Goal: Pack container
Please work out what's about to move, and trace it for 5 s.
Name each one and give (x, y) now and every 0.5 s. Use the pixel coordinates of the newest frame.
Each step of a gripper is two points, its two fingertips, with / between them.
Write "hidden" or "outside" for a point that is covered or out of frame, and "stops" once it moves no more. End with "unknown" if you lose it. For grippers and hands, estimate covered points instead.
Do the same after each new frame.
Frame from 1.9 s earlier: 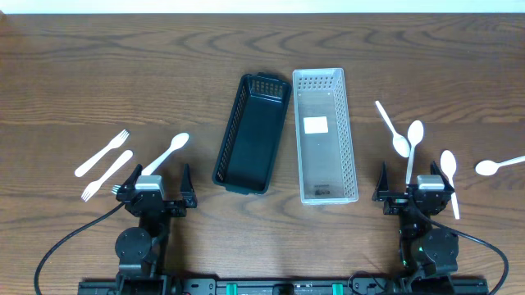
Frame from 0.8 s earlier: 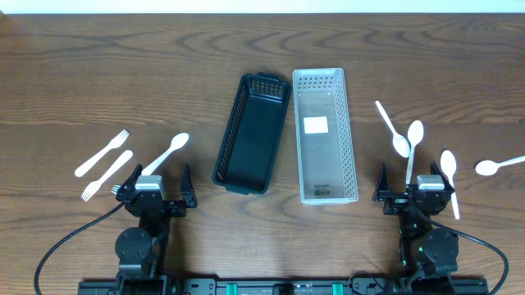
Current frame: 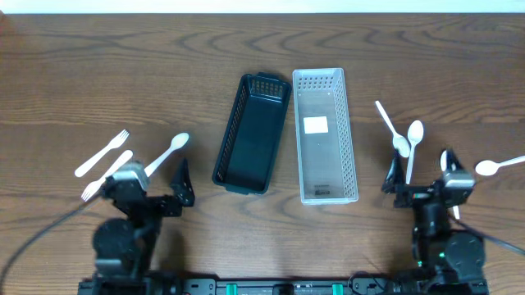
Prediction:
clear perforated basket: (325, 136) (325, 136) (325, 136) (325, 136) (325, 136) (311, 137) (307, 137) (307, 137) (307, 137) (307, 137) (315, 137)
robot's left gripper: (139, 164)/(183, 163) (140, 114)/(186, 108) (183, 132)/(184, 131) (205, 145)/(205, 145) (219, 153)/(220, 154) (230, 166)/(230, 166) (229, 169)/(230, 169) (217, 145)/(218, 146) (226, 148)/(227, 148) (214, 145)/(214, 145) (224, 154)/(225, 154)
robot's right gripper: (396, 150)/(446, 150) (386, 104)/(436, 101) (388, 127)/(388, 127) (377, 130)/(378, 130) (363, 142)/(364, 142) (340, 145)/(341, 144) (338, 144)/(340, 144) (345, 146)/(347, 146) (380, 147)/(382, 147) (394, 147)/(395, 147) (395, 148)/(395, 148)

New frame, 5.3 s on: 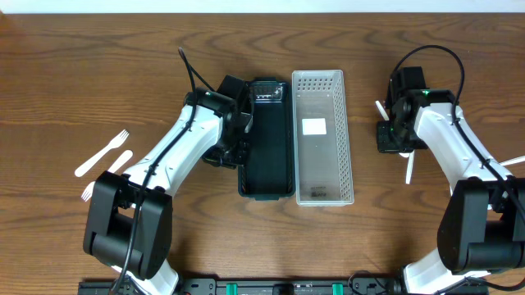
black plastic basket: (267, 138) (263, 139) (258, 139) stops
clear perforated basket: (322, 138) (317, 137) (313, 137) stops
white plastic spoon: (395, 134) (395, 134) (395, 134) (395, 134) (395, 134) (395, 134) (395, 134) (395, 134) (394, 135) (390, 118) (362, 88)
robot's left gripper: (238, 164)/(239, 164) (199, 153)/(200, 153) (191, 154)/(191, 154) (190, 153)/(191, 153) (151, 133)/(189, 132) (148, 141)/(188, 138) stops
robot's right gripper: (394, 147)/(395, 147) (371, 143)/(372, 143) (346, 138)/(347, 138) (354, 131)/(358, 131) (411, 75)/(455, 72) (395, 116)/(429, 107) (388, 131)/(411, 125) (385, 130)/(407, 124) (388, 136)/(397, 133) (392, 136)/(393, 135) (368, 52)/(369, 52)

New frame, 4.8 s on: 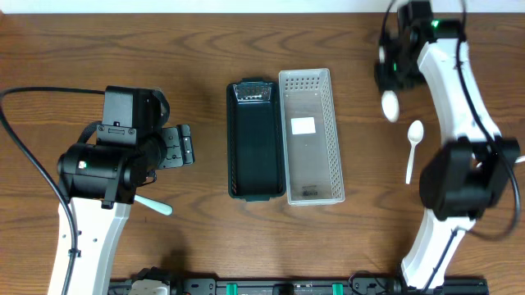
white plastic spoon: (387, 89) (324, 85) (314, 143) stops
white plastic spoon: (413, 147) (413, 147) (413, 147) (413, 147) (413, 147) (413, 147) (413, 147) (412, 147) (388, 118) (348, 87) (307, 130)
robot's right gripper: (387, 91)/(388, 91) (324, 84)/(325, 84) (314, 138)/(315, 138) (306, 106)/(325, 106) (439, 72)/(469, 83) (416, 129)/(442, 138) (404, 146)/(424, 153) (409, 154)/(412, 155) (410, 139)/(410, 140) (331, 95)/(332, 95) (301, 137)/(304, 137)

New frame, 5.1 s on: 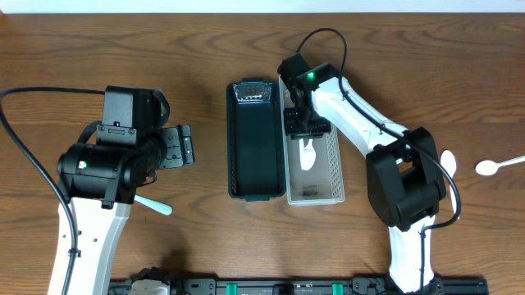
white plastic spoon: (451, 179) (451, 179) (451, 179) (451, 179) (451, 179) (451, 179) (448, 180) (435, 156) (399, 93) (319, 104) (309, 124)
robot's right gripper: (298, 138)/(307, 138) (335, 91)/(351, 91) (468, 111)/(488, 119) (450, 152)/(495, 169) (436, 163)/(476, 171) (431, 172)/(465, 178) (440, 177)/(453, 180) (442, 177)/(443, 177) (398, 92)/(399, 92) (312, 104)/(313, 104) (310, 141)/(311, 141)

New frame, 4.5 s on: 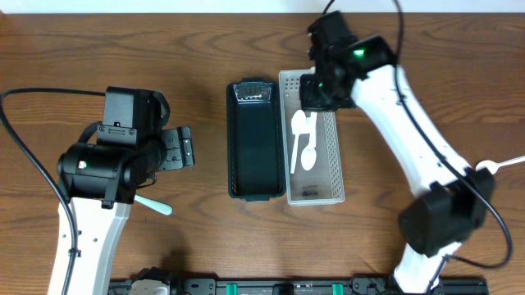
white plastic spoon: (313, 105) (308, 126) (304, 143) stops
robot's right gripper: (311, 106)/(312, 106) (309, 141)/(311, 141) (309, 113)/(323, 113) (481, 58)/(505, 83) (518, 119)/outside (504, 143)/(515, 167) (500, 150)/(512, 172) (500, 149)/(512, 172) (500, 149)/(515, 172) (493, 146)/(508, 169) (493, 152)/(502, 166)

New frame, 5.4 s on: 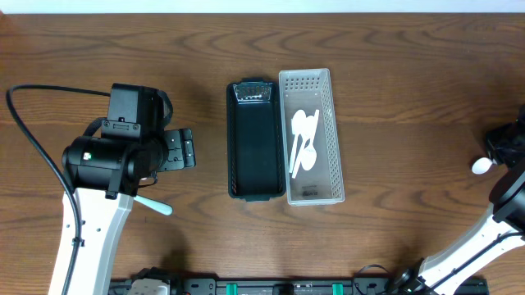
white plastic spoon: (495, 158) (448, 108) (377, 67) (304, 105) (299, 137) stops
robot's left gripper: (149, 148)/(190, 144) (149, 148)/(190, 144) (149, 148)/(190, 144) (149, 148)/(190, 144) (149, 148)/(190, 144) (137, 132)/(186, 140) (159, 119)/(194, 134) (162, 136)/(192, 154) (166, 129)/(193, 146) stops
robot's right gripper: (494, 160)/(495, 162) (453, 119)/(454, 120) (348, 61)/(349, 62) (307, 112)/(308, 112) (295, 128)/(308, 129) (361, 42)/(389, 48) (412, 56)/(447, 66) (419, 62)/(455, 72) (421, 64)/(457, 73) stops

